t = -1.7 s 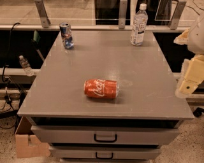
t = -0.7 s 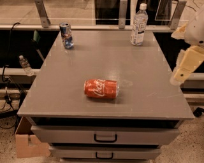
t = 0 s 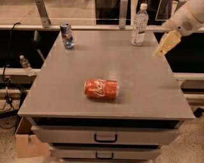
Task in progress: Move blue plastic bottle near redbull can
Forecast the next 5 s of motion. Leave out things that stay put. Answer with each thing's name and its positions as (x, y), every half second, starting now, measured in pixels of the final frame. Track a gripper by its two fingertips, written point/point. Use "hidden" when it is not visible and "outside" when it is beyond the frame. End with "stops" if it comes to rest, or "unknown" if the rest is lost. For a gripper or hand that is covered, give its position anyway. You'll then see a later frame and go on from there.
clear plastic bottle with white cap: (139, 26) (139, 26) (139, 26) (139, 26) (139, 26) (139, 26) (139, 26) (139, 26) (139, 25) (139, 21) (138, 19)
robot gripper: (155, 56)/(163, 25) (151, 49)/(163, 20) (147, 46)/(161, 21) (143, 44)/(158, 24) (140, 42)/(155, 27) (135, 39)/(149, 25) (131, 35)/(144, 24) (129, 31)/(137, 24) (132, 28)/(135, 25) (131, 24)/(135, 20) (130, 23)/(134, 19)

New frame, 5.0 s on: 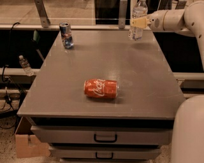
clear plastic bottle with white cap: (138, 19) (128, 21) (113, 25) (96, 30) (84, 29) (80, 25) (80, 25) (81, 28) (81, 30) (80, 32) (79, 32)
robot gripper: (130, 23)/(134, 19) (120, 25)/(124, 20) (106, 30)/(110, 25) (89, 35)/(93, 29) (77, 34)/(81, 28) (73, 30)/(77, 24) (73, 30)/(77, 24) (75, 33)/(78, 26) (74, 35)/(77, 28) (73, 37)/(76, 30) (72, 40)/(77, 29)

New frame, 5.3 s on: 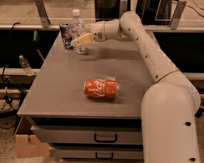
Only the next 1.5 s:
robot gripper: (72, 43)/(78, 27) (76, 44)/(87, 24) (93, 38)/(108, 17) (108, 33)/(125, 11)

